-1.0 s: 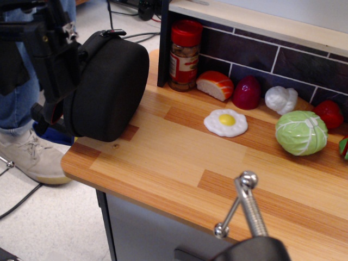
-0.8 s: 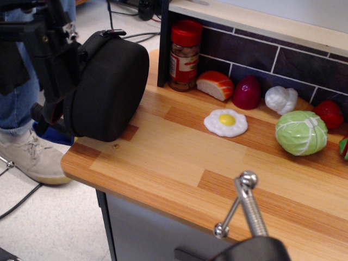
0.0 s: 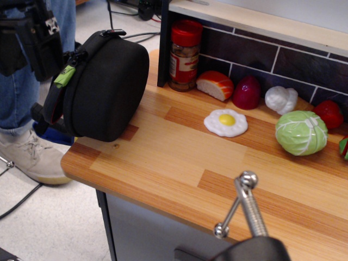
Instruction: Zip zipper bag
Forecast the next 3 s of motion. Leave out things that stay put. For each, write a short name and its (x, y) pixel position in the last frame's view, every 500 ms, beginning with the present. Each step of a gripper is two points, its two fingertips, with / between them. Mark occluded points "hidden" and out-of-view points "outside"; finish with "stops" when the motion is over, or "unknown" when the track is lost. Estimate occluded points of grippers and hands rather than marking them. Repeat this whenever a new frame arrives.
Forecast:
black zippered case: (99, 85) (99, 85) (99, 85) (99, 85) (99, 85) (96, 89) (95, 91)
black robot gripper: (12, 72)/(46, 78) (26, 77)/(59, 86) (36, 86)/(69, 96) (51, 90)/(77, 96) (57, 92)/(66, 95) (35, 135)/(44, 137) (33, 166)/(40, 169)

